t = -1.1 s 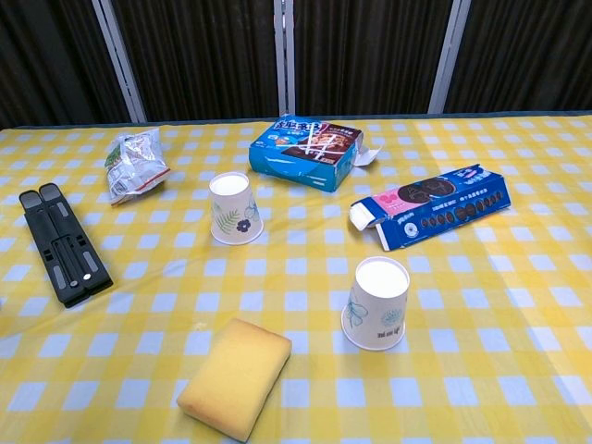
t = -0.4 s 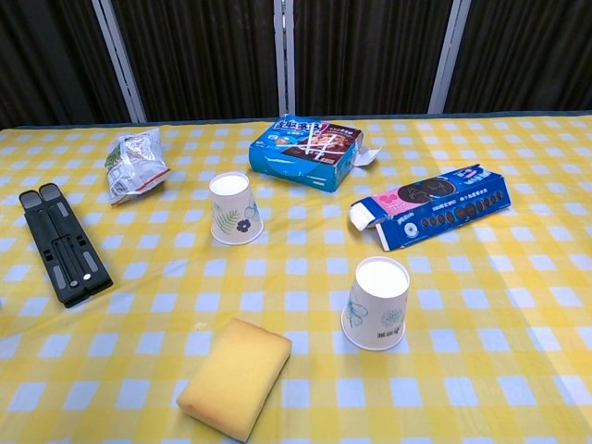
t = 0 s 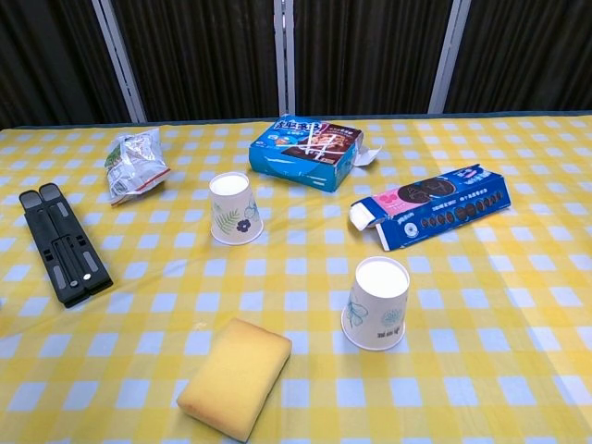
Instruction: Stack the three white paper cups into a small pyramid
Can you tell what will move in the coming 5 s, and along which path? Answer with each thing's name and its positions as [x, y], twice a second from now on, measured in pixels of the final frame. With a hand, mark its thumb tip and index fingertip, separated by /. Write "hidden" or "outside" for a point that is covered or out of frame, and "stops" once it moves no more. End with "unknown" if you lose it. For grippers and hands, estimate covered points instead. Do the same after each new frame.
white paper cup with fern print and black line: hidden hidden [1, 289] [3, 250] [91, 173] [177, 173] [206, 204] [215, 210] stops
white paper cup with fern print: [235, 208] [235, 208] [235, 208] [235, 208] [235, 208] [235, 208] [257, 215] [266, 215] stops
left robot hand: outside outside outside outside [70, 166]/[92, 120] [158, 169]/[180, 137] [189, 198]/[213, 166] [161, 228]/[203, 144] [56, 223]/[96, 124] outside outside
right robot hand: outside outside outside outside outside outside outside outside outside [575, 274]/[517, 189] [452, 305]/[405, 225]

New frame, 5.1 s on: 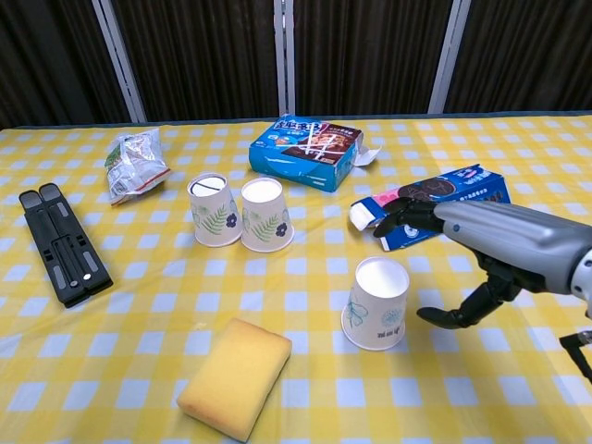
white paper cup with teal flower print: [376, 303] [375, 302] [370, 285] [337, 210] [286, 167] [234, 167] [235, 163] stops
right robot hand: [419, 313]/[376, 234] [396, 313]/[364, 253] [384, 294]/[359, 242] [349, 216]/[329, 164] [293, 172]/[279, 122] [237, 173]/[224, 128] [236, 166]/[226, 123] [241, 168]/[227, 114] [257, 169]/[240, 97] [284, 153]/[270, 68] outside

